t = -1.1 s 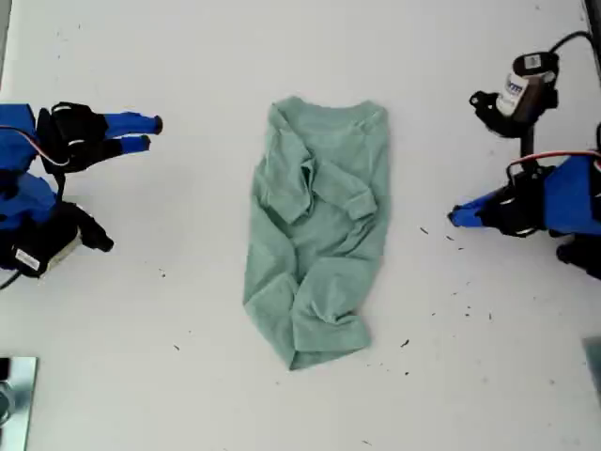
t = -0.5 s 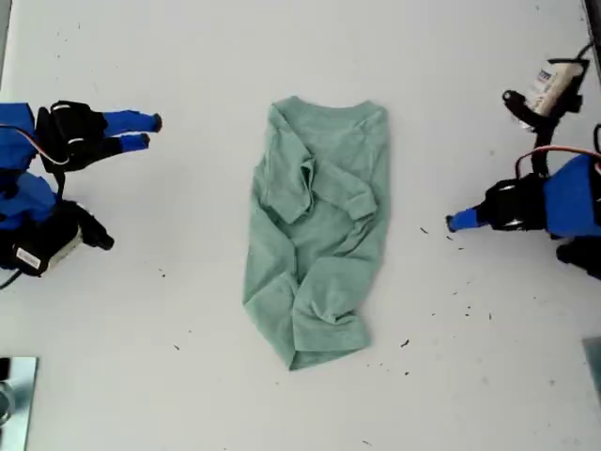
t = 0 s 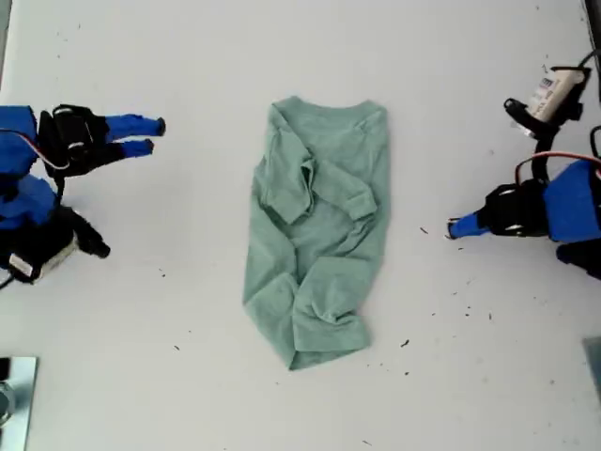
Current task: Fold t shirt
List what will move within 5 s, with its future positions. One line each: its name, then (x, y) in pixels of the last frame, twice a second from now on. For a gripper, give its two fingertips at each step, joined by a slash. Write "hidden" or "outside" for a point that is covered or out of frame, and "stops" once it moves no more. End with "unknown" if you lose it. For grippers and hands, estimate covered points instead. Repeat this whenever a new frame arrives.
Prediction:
green long-sleeved shirt: (317, 228) (317, 228) (317, 228) (317, 228) (317, 228) (318, 229) (322, 242) (318, 229) (315, 215) stops
robot's left gripper: (151, 151)/(158, 143) (151, 230)/(151, 230) (154, 329)/(155, 329) (181, 338)/(204, 354) (237, 333)/(265, 351) (251, 326)/(268, 336) (270, 362)/(270, 363) (262, 395)/(263, 396) (295, 223)/(315, 231) (229, 159)/(257, 158) (157, 240)/(162, 240)
robot's right gripper: (459, 227)/(456, 227) (460, 241)/(458, 241) (430, 282)/(427, 283) (396, 297)/(353, 310) (374, 304)/(334, 319) (361, 317)/(344, 323) (358, 344)/(355, 346) (348, 343)/(346, 345) (338, 179)/(317, 181) (402, 146)/(380, 142) (461, 221)/(458, 221)

